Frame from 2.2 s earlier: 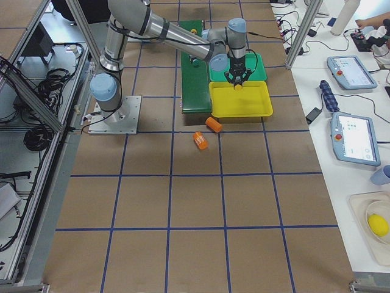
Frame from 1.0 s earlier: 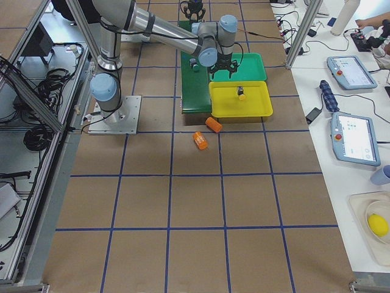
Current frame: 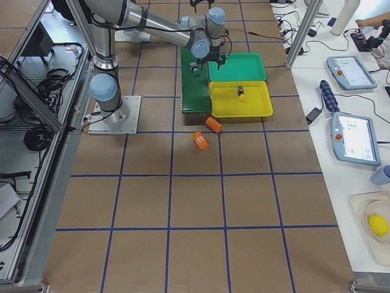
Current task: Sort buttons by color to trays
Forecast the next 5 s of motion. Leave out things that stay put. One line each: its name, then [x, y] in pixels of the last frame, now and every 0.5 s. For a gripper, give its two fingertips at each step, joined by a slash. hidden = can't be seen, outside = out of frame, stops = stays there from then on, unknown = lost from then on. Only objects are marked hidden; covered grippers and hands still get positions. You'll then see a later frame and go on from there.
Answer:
green button: [195, 69] [195, 71] [195, 73] [195, 75] [196, 77] [204, 75] [214, 71] [221, 70] [228, 71] [233, 71] [233, 71]
robot's left gripper: [208, 11]/[195, 14] [208, 1]/[195, 3] outside/[196, 2] outside stops
robot's right gripper: [203, 69]/[218, 69] [196, 71]/[211, 71] [188, 74]/[203, 74] [187, 76]/[201, 76] [190, 80]/[199, 80] [194, 85]/[200, 85] [206, 78]/[211, 78] [230, 69]/[235, 68] [234, 67]/[239, 66] [228, 63]/[239, 62] [220, 61]/[235, 60]

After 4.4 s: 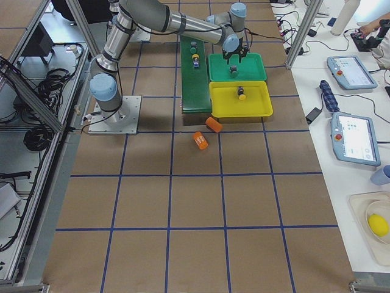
yellow button with blue base: [196, 61] [196, 63] [196, 66] [196, 69] [196, 71] [197, 73] [197, 75] [198, 77] [198, 79] [200, 80] [207, 81]
robot's right gripper: [229, 63]/[238, 62] [221, 61]/[236, 60] [207, 69]/[223, 68] [191, 79]/[207, 80] [188, 78]/[204, 79] [188, 77]/[203, 78] [187, 76]/[203, 77] [188, 77]/[203, 78] [192, 80]/[204, 80] [197, 85]/[203, 85] [203, 82]/[209, 81]

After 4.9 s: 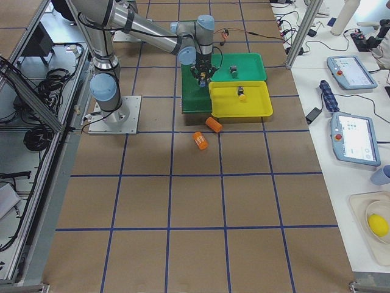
yellow button with blue base: [202, 80] [221, 84] [238, 89] [236, 91] [235, 94] stops
green button: hidden hidden [195, 72] [195, 75] [196, 77] [196, 79] [196, 82] [196, 84] [197, 86] [197, 88] [198, 89]
robot's right gripper: [199, 84]/[205, 84] [224, 78]/[229, 78] [234, 90]/[240, 90] [227, 86]/[242, 86] [204, 77]/[220, 79] [187, 80]/[203, 81] [187, 82]/[202, 83] [188, 84]/[204, 85] [190, 86]/[203, 87] [194, 90]/[200, 91] [198, 90]/[204, 90]

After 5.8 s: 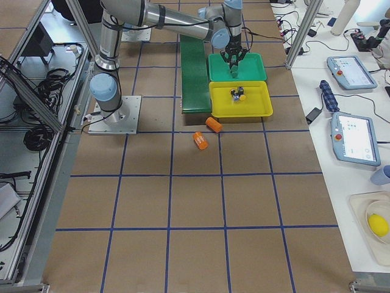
green button: [234, 65] [237, 60] [237, 56] [233, 55] stops
robot's right gripper: [231, 68]/[237, 67] [237, 60]/[242, 59] [234, 59]/[239, 58] [230, 56]/[244, 53] [231, 54]/[247, 53] [219, 38]/[237, 38] [215, 37]/[233, 37] [213, 37]/[231, 41] [212, 31]/[225, 38] [217, 36]/[229, 45] [223, 40]/[229, 51]

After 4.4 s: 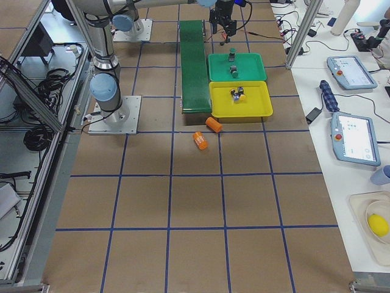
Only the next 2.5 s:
robot's right gripper: [216, 35]/[228, 44] [222, 40]/[229, 51] [222, 35]/[225, 47] stops

